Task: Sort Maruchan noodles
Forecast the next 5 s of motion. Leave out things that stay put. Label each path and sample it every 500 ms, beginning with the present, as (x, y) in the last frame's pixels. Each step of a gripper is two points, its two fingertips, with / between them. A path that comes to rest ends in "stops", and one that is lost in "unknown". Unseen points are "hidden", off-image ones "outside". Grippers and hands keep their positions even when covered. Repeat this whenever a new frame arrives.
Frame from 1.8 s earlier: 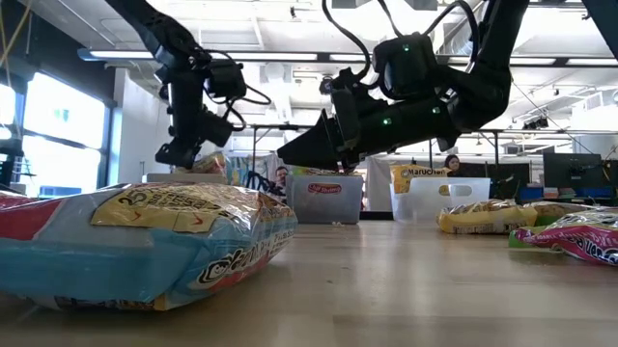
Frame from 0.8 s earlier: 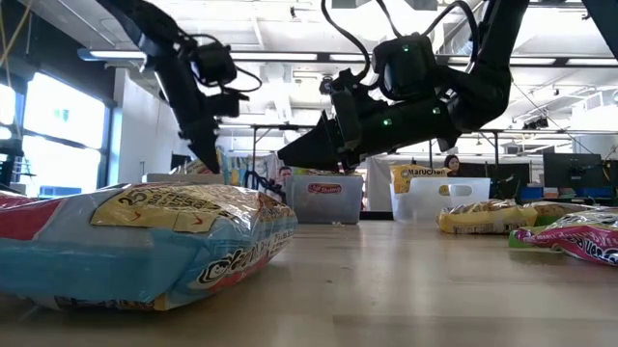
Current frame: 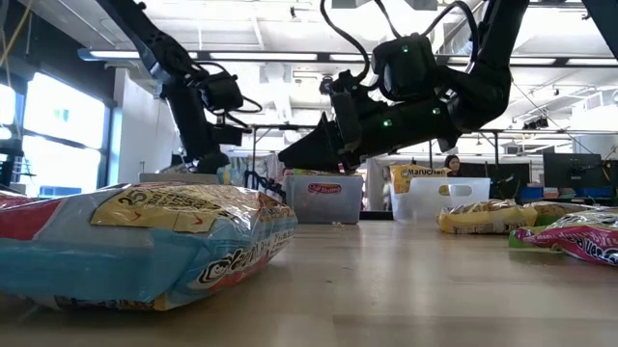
blue and yellow ramen packet: (193, 186) (190, 180) (182, 181) (182, 185) (183, 187) (185, 187) (186, 187) (190, 188) stops
translucent plastic bin: (189, 199) (188, 199) (179, 199) (175, 199) (174, 199) (175, 199) (176, 198) (182, 198) (187, 198) stops
robot's left gripper: (214, 192)/(214, 192) (223, 178)/(223, 178) (212, 185)/(212, 185) (205, 190)/(205, 190) (216, 182)/(216, 182) (174, 158)/(174, 158) (153, 195)/(153, 195) (172, 195)/(172, 195) (181, 191)/(182, 191) (176, 174)/(181, 175) (183, 129)/(186, 126)
robot's right gripper: (280, 157)/(285, 163) (281, 158)/(285, 164) (281, 159)/(285, 165) (281, 161)/(286, 166) (281, 162)/(286, 167) (282, 165)/(287, 170) (283, 166)/(288, 171) stops

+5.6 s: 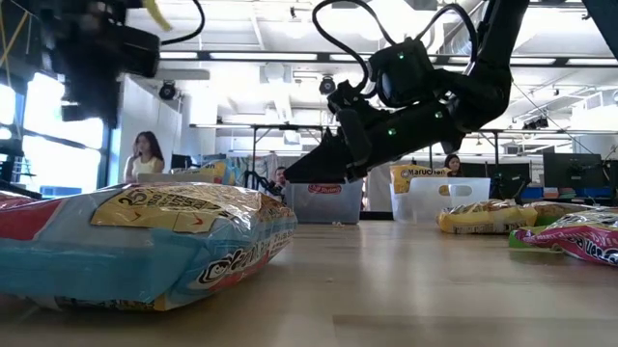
blue beef ramen packet: (121, 246) (121, 246) (121, 246) (151, 244) (165, 243) stops
pink and green shrimp ramen packet: (8, 212) (5, 212) (14, 195) (124, 199) (229, 185) (256, 173) (239, 158) (261, 116) (283, 62) (285, 37) (284, 30)
robot's left gripper: (108, 126)/(108, 124) outside outside (157, 193)/(157, 193) (242, 154)/(242, 154) (259, 136)/(259, 136) (257, 106)/(257, 106) (221, 56)/(220, 49) (211, 59)/(210, 49) (227, 50)/(225, 26) (261, 45)/(263, 24)
robot's right gripper: (286, 175)/(289, 179) (286, 177)/(289, 181) (286, 177)/(289, 181) (276, 167)/(281, 177) (263, 128)/(265, 167) (259, 129)/(263, 175) (245, 140)/(246, 158) (263, 94)/(263, 108) (288, 42)/(290, 54) (286, 19)/(288, 32) (286, 18)/(287, 30)

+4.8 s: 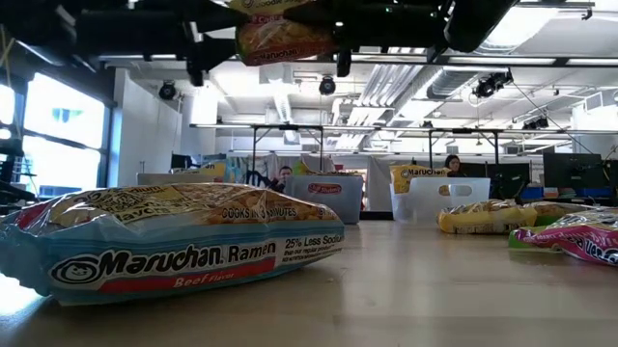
pink and green shrimp ramen packet: (283, 26) (285, 40) (278, 88) (298, 104) (302, 102) (310, 121) (318, 140) (325, 159) (323, 169) (323, 172) (328, 173)
robot's left gripper: (252, 43)/(252, 21) (262, 37)/(262, 26) (261, 80)/(261, 75) (284, 89)/(285, 85) (288, 87)/(288, 83) (276, 89)/(279, 81) (255, 103)/(256, 93) (256, 98)/(256, 87) (256, 99)/(256, 88) (255, 105)/(255, 94) (255, 105)/(255, 94)
robot's right gripper: (286, 17)/(287, 29) (285, 27)/(287, 41) (320, 35)/(327, 55) (300, 58)/(303, 76) (302, 91)/(304, 104) (309, 100)/(310, 104) (327, 121)/(327, 123) (326, 157)/(326, 158) (323, 173)/(323, 172) (324, 178)/(324, 177) (331, 170)/(331, 169)

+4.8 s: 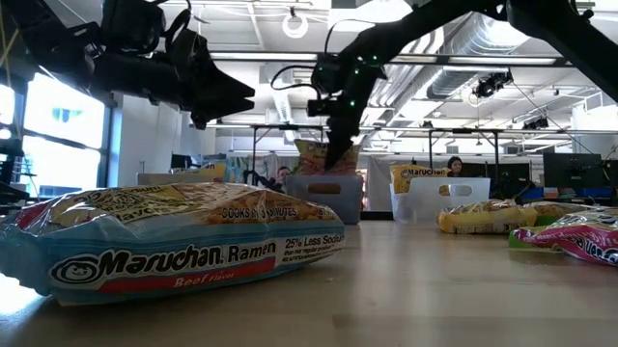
pink and green shrimp ramen packet: (326, 168) (330, 182) (326, 186) stops
yellow ramen packet: (486, 218) (486, 218) (486, 218) (486, 218) (486, 218) (486, 218) (486, 218) (486, 218) (486, 219) (435, 216) (421, 217)
robot's left gripper: (255, 105)/(255, 94) (255, 106)/(255, 96) (254, 109)/(255, 98) (253, 112)/(254, 102) (253, 112)/(254, 102) (253, 114)/(253, 104) (251, 122)/(252, 112) (254, 107)/(251, 95) (269, 136)/(267, 122) (302, 155)/(303, 142) (326, 190)/(329, 180)
robot's right gripper: (328, 168)/(328, 167) (332, 188)/(332, 187) (325, 191)/(327, 187) (325, 165)/(328, 162) (328, 175)/(328, 175) (331, 180)/(332, 180) (345, 115)/(345, 115) (408, 140)/(408, 140) (483, 204)/(483, 204) (421, 207)/(421, 208) (429, 182)/(429, 182)

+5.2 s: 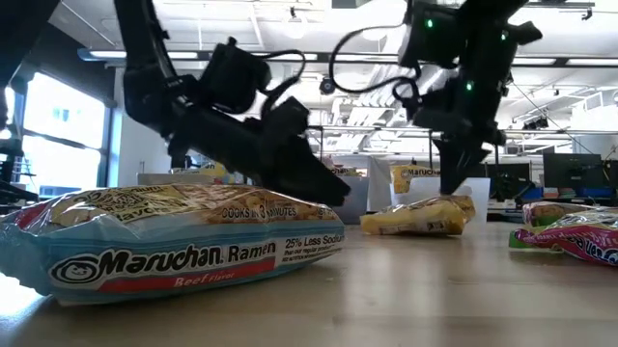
yellow ramen packet: (420, 217) (415, 215) (414, 214) (376, 192) (355, 156) (339, 118) (323, 79) (327, 77) (333, 77) (378, 119) (423, 160)
robot's left gripper: (345, 204)/(349, 195) (357, 230)/(366, 227) (353, 220)/(353, 220) (343, 151)/(343, 152) (339, 109)/(339, 109) (334, 55)/(334, 55) (328, 39)/(328, 39) (284, 25)/(283, 23) (236, 73)/(236, 72) (234, 79)/(233, 77) (233, 87)/(233, 86)
robot's right gripper: (446, 197)/(446, 197) (426, 199)/(426, 199) (398, 179)/(399, 180) (364, 112)/(367, 126) (353, 105)/(344, 129) (359, 79)/(338, 110) (331, 74)/(320, 94) (319, 58)/(313, 74) (339, 81)/(338, 88) (402, 122)/(401, 123) (431, 170)/(428, 168)

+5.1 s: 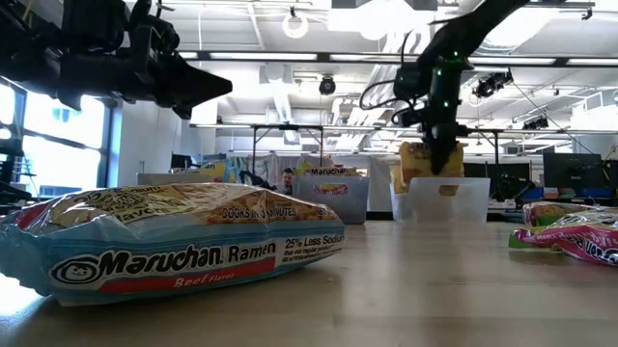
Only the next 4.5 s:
yellow ramen packet: (432, 169) (430, 186) (428, 190) stops
robot's left gripper: (233, 87)/(233, 86) (233, 88)/(233, 86) (233, 89)/(233, 88) (233, 96)/(232, 94) (231, 111)/(231, 109) (232, 110)/(232, 109) (176, 146)/(176, 140) (74, 186)/(76, 182) (66, 206)/(65, 202) (73, 223)/(73, 223)
robot's right gripper: (434, 174)/(431, 173) (431, 198)/(429, 197) (424, 189)/(421, 186) (418, 176)/(416, 173) (406, 162)/(405, 162) (369, 157)/(369, 157) (366, 140)/(366, 140) (362, 137)/(362, 137) stops

